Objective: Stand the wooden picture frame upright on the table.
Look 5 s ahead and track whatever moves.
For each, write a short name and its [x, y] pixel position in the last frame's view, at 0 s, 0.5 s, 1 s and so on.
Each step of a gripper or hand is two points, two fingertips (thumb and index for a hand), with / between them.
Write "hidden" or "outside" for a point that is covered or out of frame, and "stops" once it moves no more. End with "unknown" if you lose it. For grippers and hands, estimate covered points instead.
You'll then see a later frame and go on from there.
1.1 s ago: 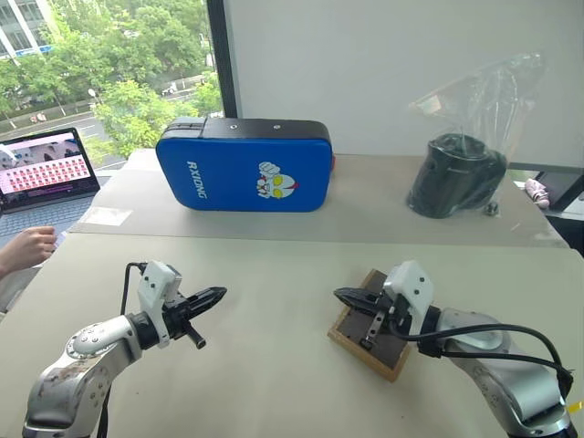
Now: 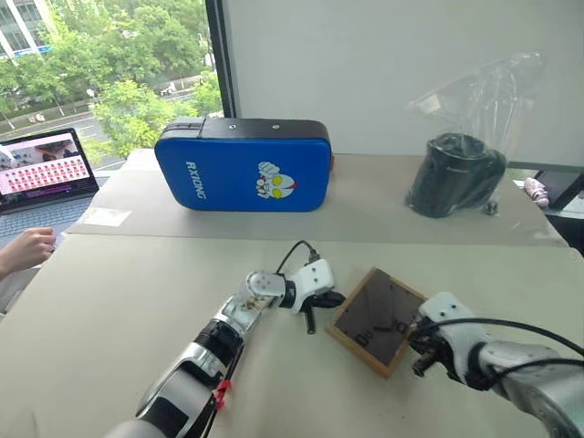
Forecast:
wooden picture frame: [377, 323] [297, 302] [262, 312] [259, 311] [263, 307] [268, 306] [272, 306] [276, 306] stops
left gripper: [345, 297]/[344, 300] [266, 298]/[266, 301] [228, 308]/[229, 311] [197, 294]/[199, 321] [231, 289]/[226, 320] [246, 295]/[240, 320] [251, 303]/[246, 322] [254, 310]/[251, 323] stops
right gripper: [409, 339]/[411, 335] [334, 310]/[335, 307] [319, 321]/[320, 319] [299, 325]/[300, 323] [295, 323]/[296, 321] [286, 315]/[291, 308] [272, 304]/[284, 291] [258, 295]/[276, 276] [258, 308]/[277, 284] [294, 308]/[304, 284] [308, 334]/[304, 296]
human hand: [50, 229]/[55, 237] [30, 239]/[37, 246] [28, 241]/[34, 249] [46, 236]/[52, 243] [77, 225]/[87, 233] [87, 222]/[97, 228] [88, 223]/[96, 223] [89, 224]/[94, 219] [90, 228]/[99, 223] [76, 228]/[89, 225] [6, 244]/[12, 241]

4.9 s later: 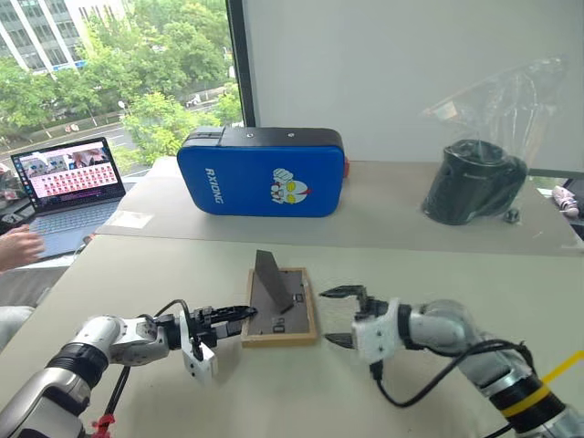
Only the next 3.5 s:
wooden picture frame: [279, 307] [278, 301] [278, 294] [296, 276] [307, 275] [314, 275] stops
left gripper: [257, 310]/[253, 324] [252, 301]/[250, 322] [246, 289]/[246, 319] [220, 280]/[237, 305] [219, 292]/[240, 317] [215, 299]/[240, 321] [198, 286]/[226, 298] [189, 272]/[220, 274]
right gripper: [323, 336]/[318, 294] [305, 328]/[300, 296] [301, 319]/[296, 296] [314, 292]/[314, 272] [324, 278]/[328, 264] [340, 280]/[351, 260] [377, 292]/[398, 276] [383, 290]/[423, 288]

